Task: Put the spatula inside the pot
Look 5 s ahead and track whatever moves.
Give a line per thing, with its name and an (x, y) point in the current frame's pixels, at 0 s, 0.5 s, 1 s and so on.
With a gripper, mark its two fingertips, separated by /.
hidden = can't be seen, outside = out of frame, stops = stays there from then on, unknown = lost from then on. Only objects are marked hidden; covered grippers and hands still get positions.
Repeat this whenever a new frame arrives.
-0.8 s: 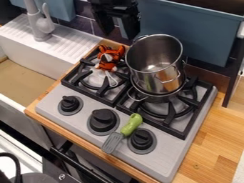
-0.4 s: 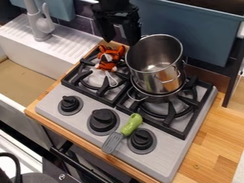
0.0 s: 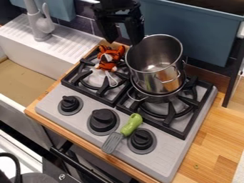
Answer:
green-handled gray spatula: (122, 133) (122, 133) (122, 133) (122, 133) (122, 133) (122, 133) (122, 133) (122, 133) (122, 133) (114, 130) (113, 112)
black robot gripper: (111, 42)/(136, 45) (108, 60)/(131, 67) (105, 78)/(126, 89) (101, 96)/(121, 112) (105, 113)/(123, 130) (108, 120)/(126, 136) (114, 121)/(129, 136) (121, 126)/(132, 138) (123, 128)/(134, 140) (121, 128)/(131, 137) (121, 109)/(132, 116)

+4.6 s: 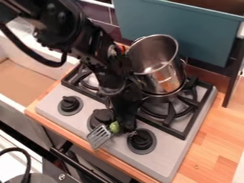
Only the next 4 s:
green-handled gray spatula: (111, 130) (114, 108) (116, 86) (122, 63) (149, 62) (152, 60) (147, 73) stops
black robot gripper: (120, 128)/(130, 136) (122, 104)/(132, 111) (124, 80)/(134, 87) (129, 56)/(138, 62) (152, 57)/(162, 61) (151, 52)/(165, 56) (144, 45)/(169, 52) (142, 38)/(168, 44) (125, 20)/(151, 22)

